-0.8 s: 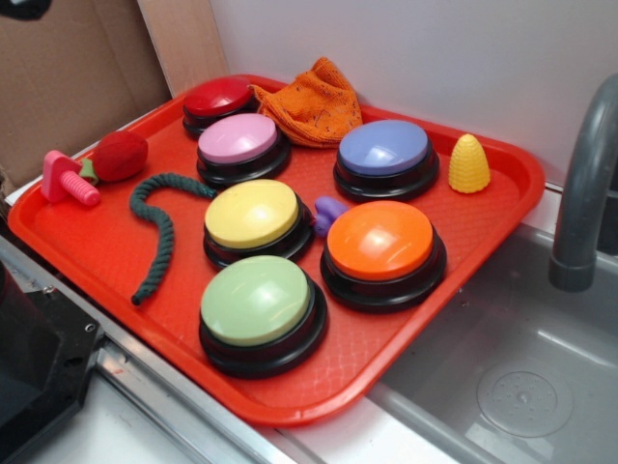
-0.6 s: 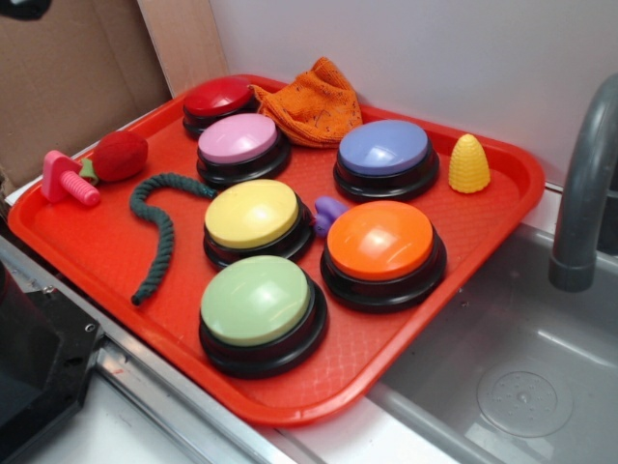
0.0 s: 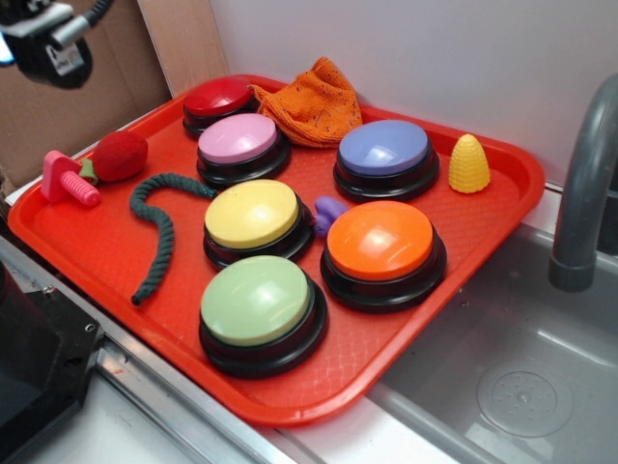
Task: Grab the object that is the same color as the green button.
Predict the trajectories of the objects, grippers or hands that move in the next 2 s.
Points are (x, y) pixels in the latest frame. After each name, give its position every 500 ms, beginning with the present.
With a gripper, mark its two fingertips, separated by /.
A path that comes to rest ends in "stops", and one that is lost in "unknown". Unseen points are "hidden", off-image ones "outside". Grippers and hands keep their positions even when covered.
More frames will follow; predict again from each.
robot's right gripper: (18, 68)/(72, 82) (88, 167)/(153, 177) (122, 236)/(181, 247) (138, 273)/(192, 290) (151, 274)/(189, 287)

